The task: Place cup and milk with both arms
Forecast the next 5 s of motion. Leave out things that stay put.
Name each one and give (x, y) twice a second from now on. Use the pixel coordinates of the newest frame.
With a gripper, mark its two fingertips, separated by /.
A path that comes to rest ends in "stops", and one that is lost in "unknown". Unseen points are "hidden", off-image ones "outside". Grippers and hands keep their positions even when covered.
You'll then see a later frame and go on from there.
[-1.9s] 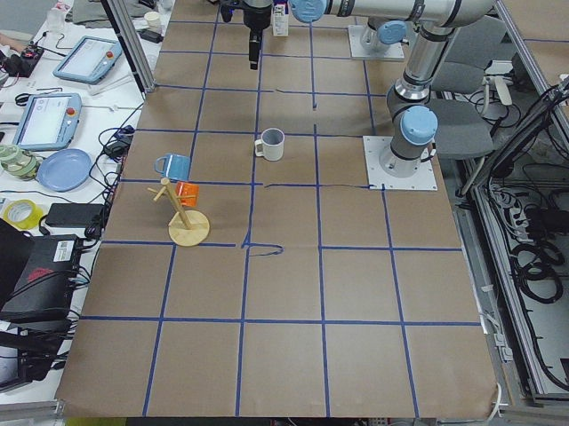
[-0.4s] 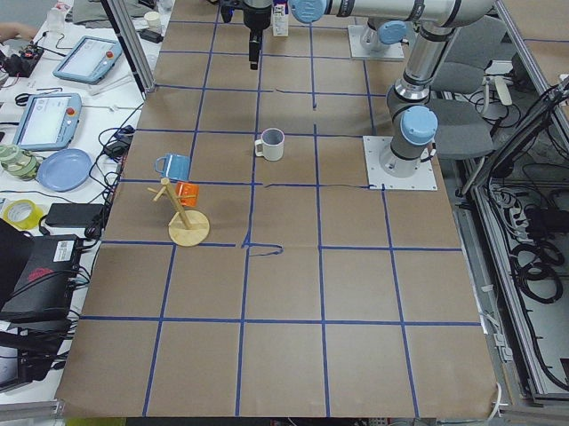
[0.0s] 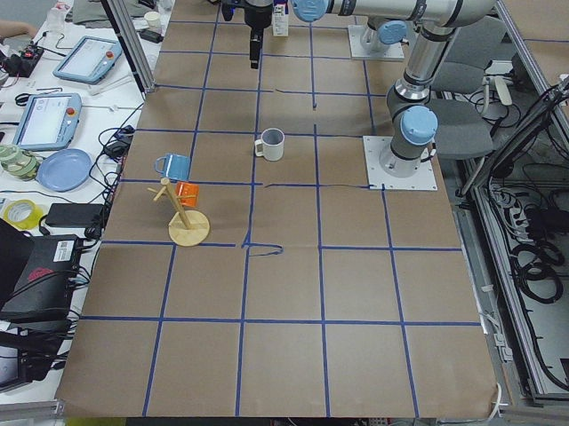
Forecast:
white mug: (271, 145) (271, 145) (271, 145) (271, 145) (271, 145) (271, 145) (271, 145) (270, 142) (266, 134) (247, 111) (230, 92)
robot's left gripper: (255, 69)/(257, 51) (255, 70)/(257, 52) (256, 72)/(258, 53) (268, 97)/(267, 79) (275, 141)/(273, 121) (275, 157)/(274, 138) (274, 158)/(273, 141) (275, 156)/(274, 146) (271, 142)/(271, 141) (250, 115)/(250, 114) (236, 99)/(236, 98)

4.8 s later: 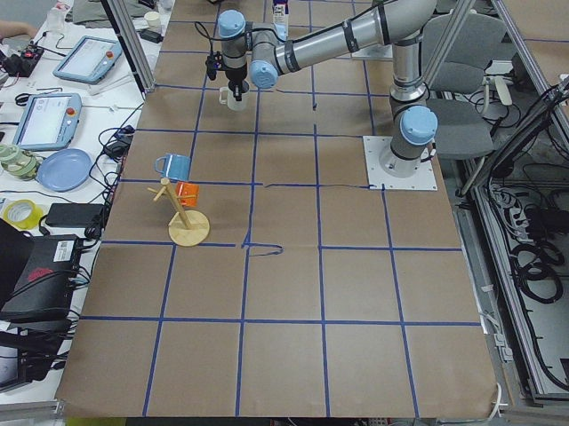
white mug: (235, 96) (220, 84) (216, 79) stops
robot's left gripper: (241, 103)/(241, 102) (224, 91)/(224, 90) (220, 82)/(220, 81) (224, 82)/(223, 79) (220, 87)/(220, 75) (222, 89)/(224, 75) (233, 73)/(237, 56) (249, 71)/(252, 54) stops
robot's right gripper: outside outside outside outside outside outside outside outside (284, 2)/outside stops

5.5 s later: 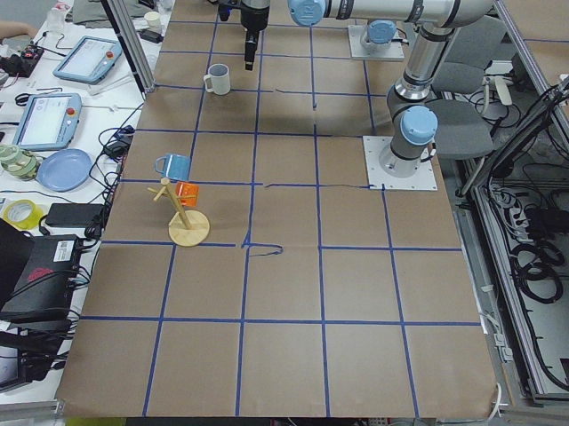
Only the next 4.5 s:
blue and white milk carton: hidden hidden (235, 37) (225, 46) (220, 53) stops
robot's right gripper: outside (238, 7)/(239, 0) (231, 24)/(232, 18) (221, 29)/(223, 23) (216, 35)/(218, 29) (218, 40)/(220, 34) (216, 35)/(220, 25) (232, 3)/outside outside outside

